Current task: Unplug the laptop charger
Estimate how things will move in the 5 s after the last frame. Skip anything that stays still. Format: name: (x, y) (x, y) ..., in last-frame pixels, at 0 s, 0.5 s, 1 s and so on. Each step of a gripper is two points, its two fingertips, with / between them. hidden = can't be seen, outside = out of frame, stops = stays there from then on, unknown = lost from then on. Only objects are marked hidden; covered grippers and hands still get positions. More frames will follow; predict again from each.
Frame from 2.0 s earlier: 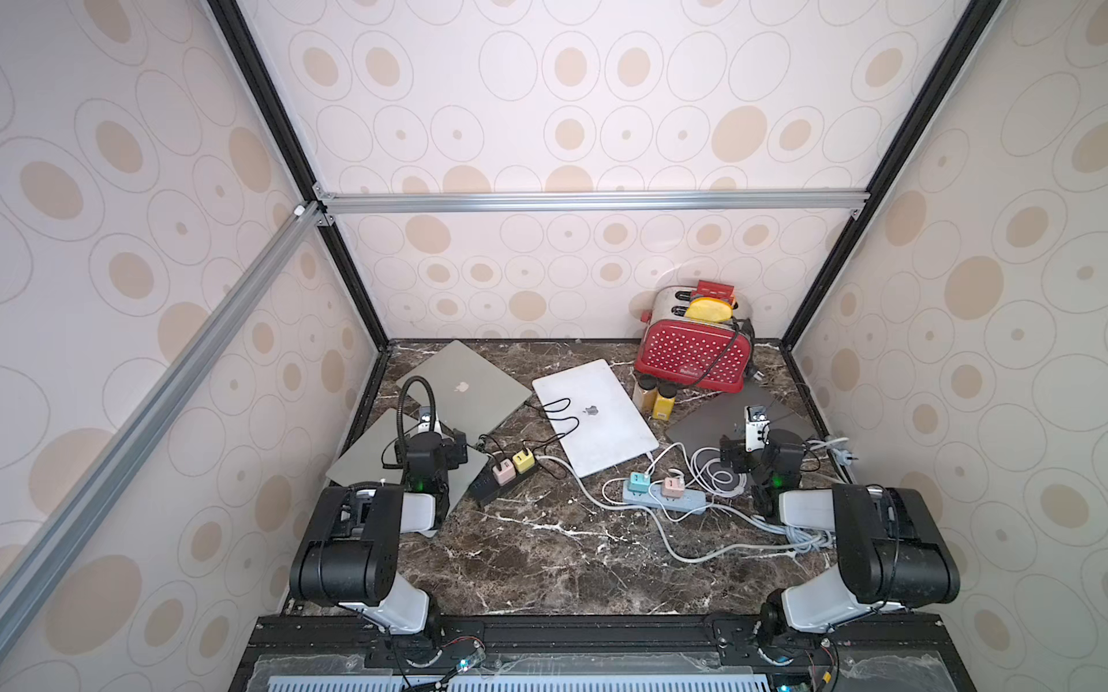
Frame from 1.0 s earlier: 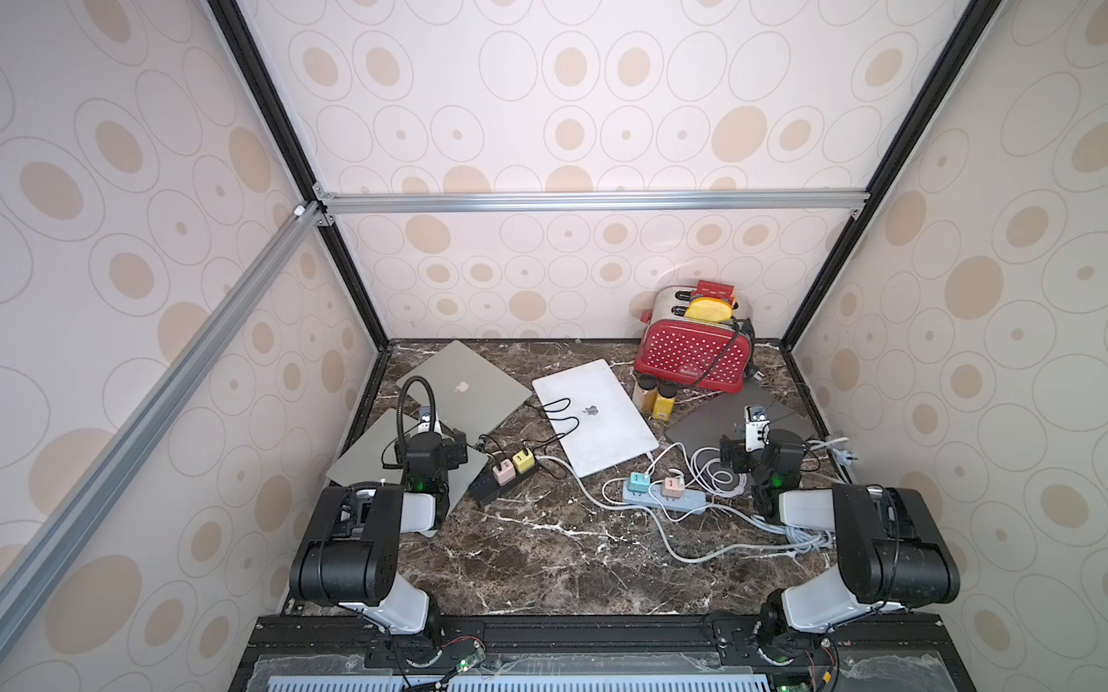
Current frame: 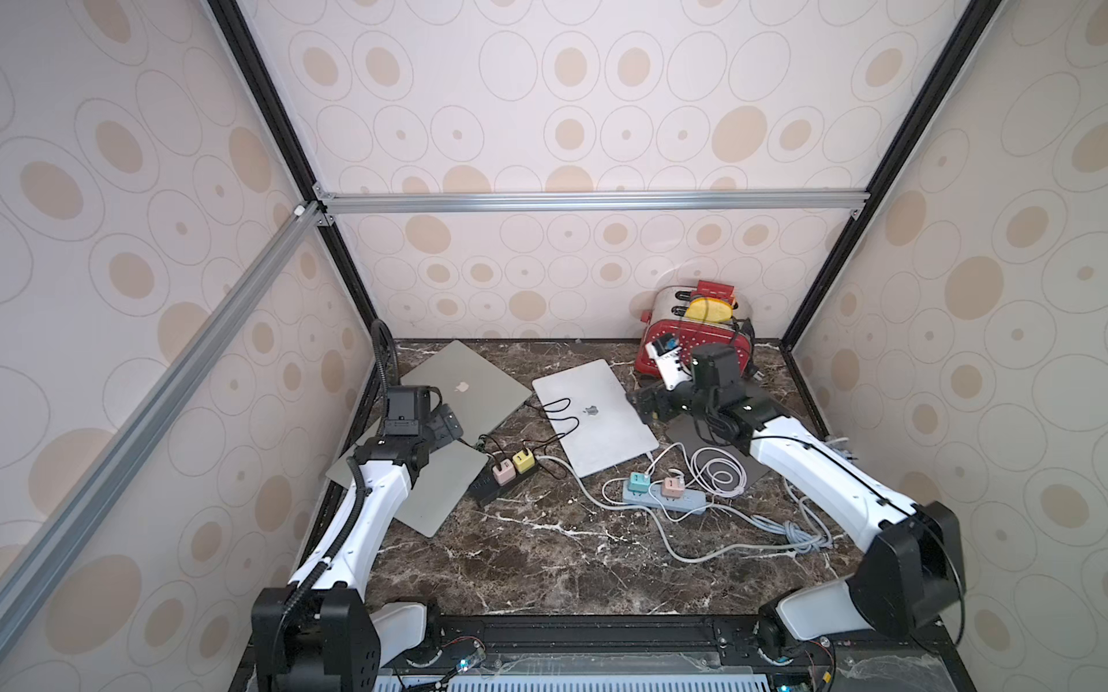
black power strip: (502, 476) (502, 476) (502, 476) (502, 476) (502, 476) (502, 476) (511, 484) (521, 493) (528, 500) stops
yellow charger plug: (523, 460) (523, 460) (523, 460) (523, 460) (523, 460) (523, 460) (531, 466) (539, 473) (545, 477) stops
pink charger plug: (504, 472) (504, 472) (504, 472) (504, 472) (504, 472) (504, 472) (513, 480) (522, 488) (530, 495) stops
robot's left gripper: (406, 441)/(445, 418) (439, 471)/(472, 444) (436, 459)/(462, 429) (446, 476)/(468, 448) (455, 490)/(475, 467) (461, 487)/(481, 466) (462, 490)/(481, 469) (463, 493)/(483, 472) (487, 520)/(508, 504) (497, 523)/(514, 512) (507, 513)/(515, 509)
robot's right gripper: (628, 394)/(664, 380) (541, 447)/(567, 428) (521, 471)/(548, 449) (516, 465)/(538, 448) (517, 458)/(537, 441) (518, 453)/(532, 442) (521, 447)/(523, 446) (539, 462)/(540, 461) stops

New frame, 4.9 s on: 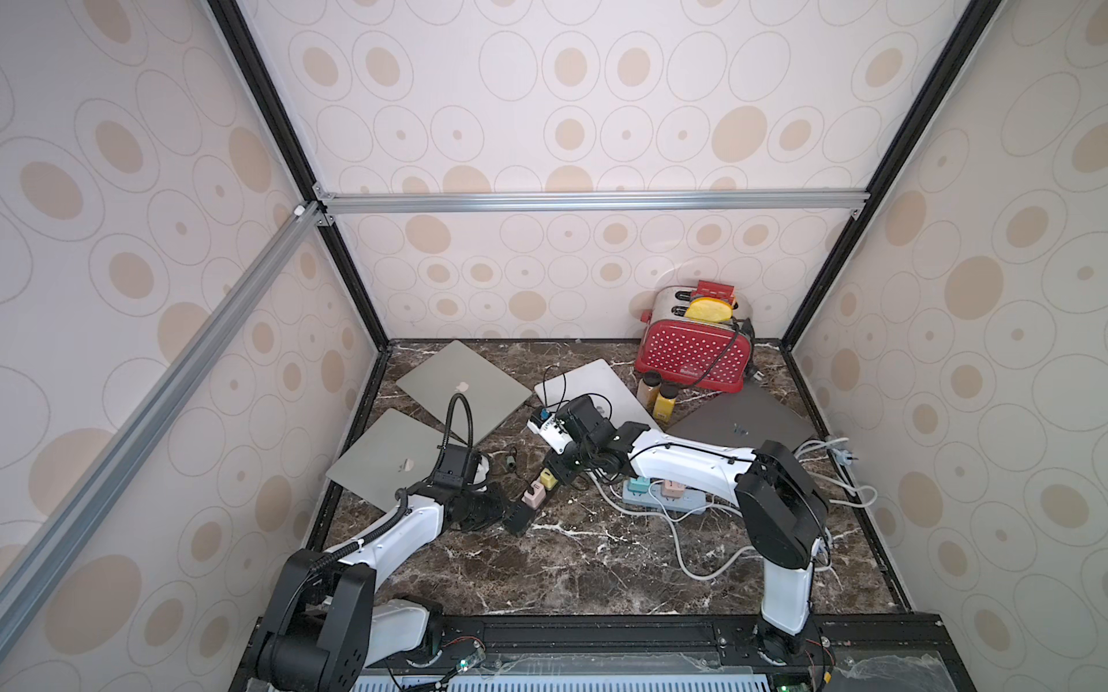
robot's left gripper: (506, 514)/(514, 509) (493, 483)/(518, 473) (516, 455)/(536, 450) (525, 467)/(542, 464) (530, 480)/(546, 476) (534, 480)/(546, 476) (540, 484)/(551, 480) (544, 485)/(553, 481) (545, 486)/(554, 482) (543, 485)/(555, 480) (515, 478)/(547, 467)
robot's right gripper: (546, 465)/(548, 463) (547, 465)/(549, 463) (547, 466)/(549, 464) (547, 466)/(548, 465) (546, 466)/(548, 465) (547, 468)/(549, 466) (549, 469)/(551, 467) (553, 468)/(555, 467) (553, 465)/(555, 463) (569, 448)/(571, 446) (584, 503)/(587, 500)

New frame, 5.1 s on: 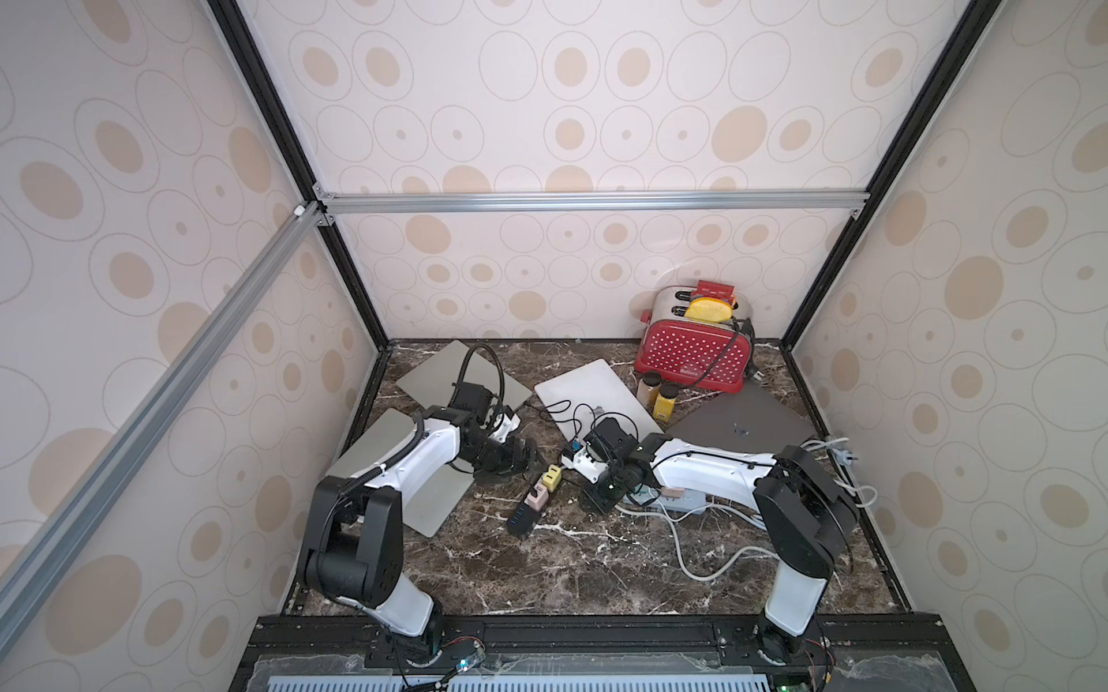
robot's left gripper: (514, 478)/(546, 467) (497, 507)/(532, 494) (494, 539)/(528, 518) (496, 529)/(530, 509) (482, 527)/(517, 510) (482, 523)/(513, 508) (487, 518)/(509, 508) (493, 515)/(511, 507) (496, 515)/(512, 507) (493, 517)/(514, 507) (483, 522)/(514, 509)
robot's right gripper: (582, 508)/(589, 502) (571, 499)/(594, 482) (557, 478)/(579, 463) (546, 476)/(566, 459) (541, 477)/(560, 460) (540, 479)/(557, 464) (539, 482)/(553, 468) (537, 480)/(548, 470) (541, 479)/(553, 470) (555, 463)/(568, 453) (573, 494)/(585, 486)

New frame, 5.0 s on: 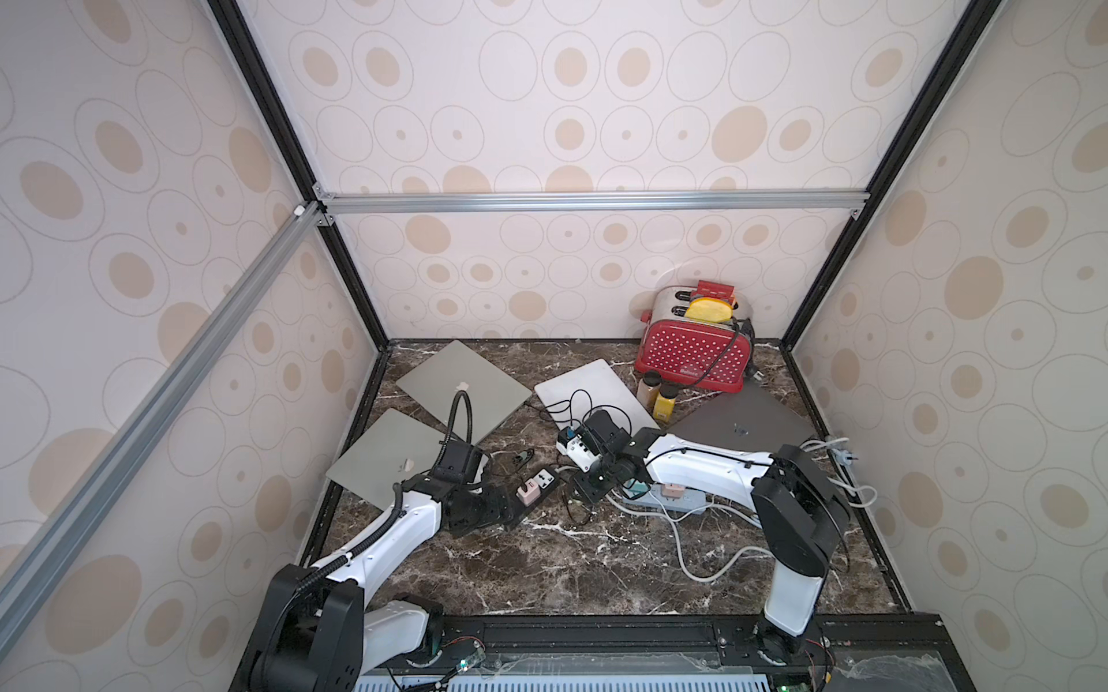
robot's left gripper: (483, 522)/(514, 509) (475, 513)/(511, 499) (456, 490)/(497, 477) (468, 418)/(507, 406) (469, 413)/(505, 401) (472, 412)/(508, 401) (473, 419)/(509, 407) (471, 420)/(507, 408) (471, 436)/(508, 430) (463, 425)/(501, 427) (470, 421)/(508, 421)
robot's right gripper: (573, 494)/(585, 486) (571, 491)/(585, 484) (570, 495)/(593, 481) (559, 375)/(581, 363) (541, 410)/(559, 399) (529, 416)/(543, 406) (535, 419)/(546, 411) (544, 419)/(545, 418) (544, 420)/(545, 419) (549, 426)/(550, 426) (551, 432)/(565, 422)

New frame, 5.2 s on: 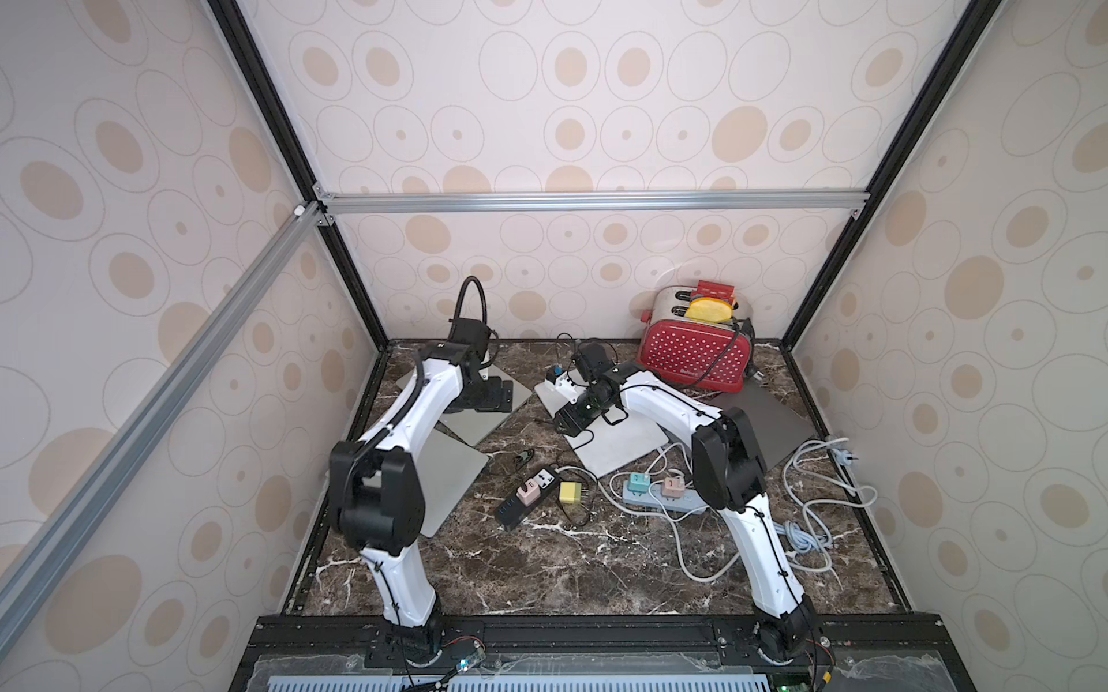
robot's left gripper: (464, 409)/(505, 405) (454, 485)/(495, 473) (482, 512)/(513, 489) (485, 506)/(515, 483) (491, 510)/(522, 489) (495, 507)/(525, 486) (499, 506)/(529, 485) (501, 503)/(531, 483) stops
robot's right gripper: (555, 430)/(572, 419) (557, 453)/(574, 438) (537, 472)/(551, 458) (523, 481)/(534, 469) (519, 488)/(527, 480) (524, 482)/(525, 481) (527, 479)/(529, 478) (529, 476)/(531, 475) stops

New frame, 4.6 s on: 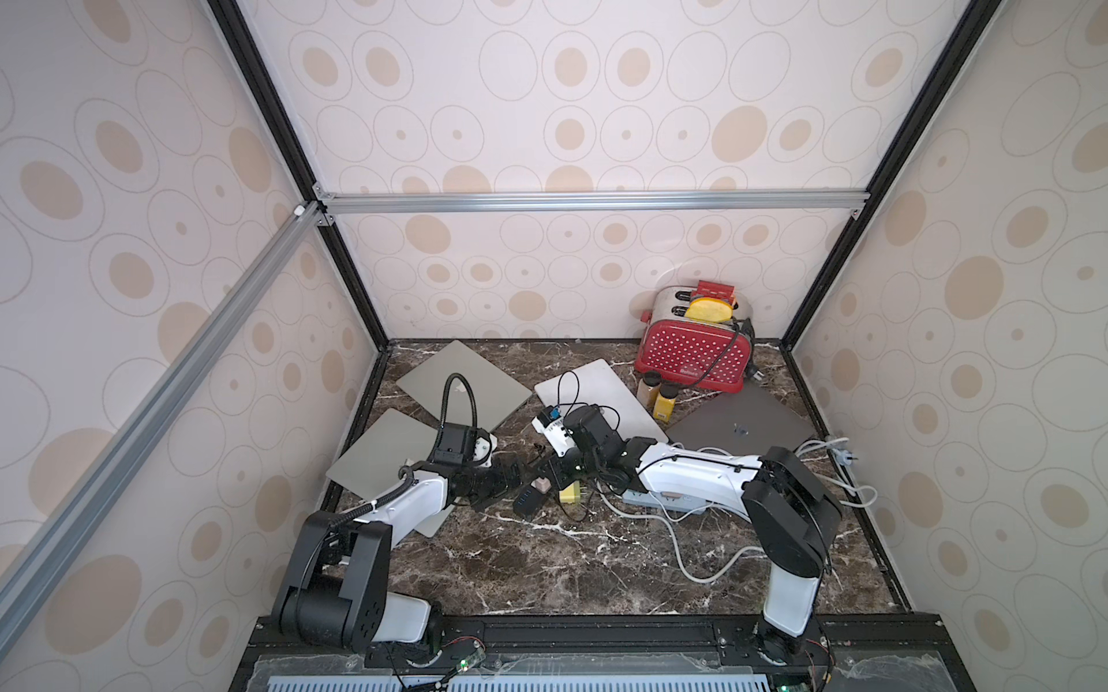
robot's left gripper: (507, 498)/(536, 480) (508, 499)/(537, 480) (509, 498)/(538, 479) (510, 497)/(539, 479) (511, 499)/(540, 480) (512, 498)/(541, 480) (514, 498)/(542, 480) (516, 500)/(544, 482) (516, 500)/(545, 482) (519, 501)/(547, 484) (490, 513)/(527, 497)
robot's right gripper: (535, 470)/(537, 469) (536, 471)/(537, 470) (538, 470)/(539, 469) (540, 467)/(541, 467) (539, 471)/(540, 470) (541, 470)/(542, 469) (544, 468)/(545, 467) (544, 471)/(545, 470) (546, 469)/(547, 468) (535, 438)/(536, 437) (545, 413)/(546, 412)

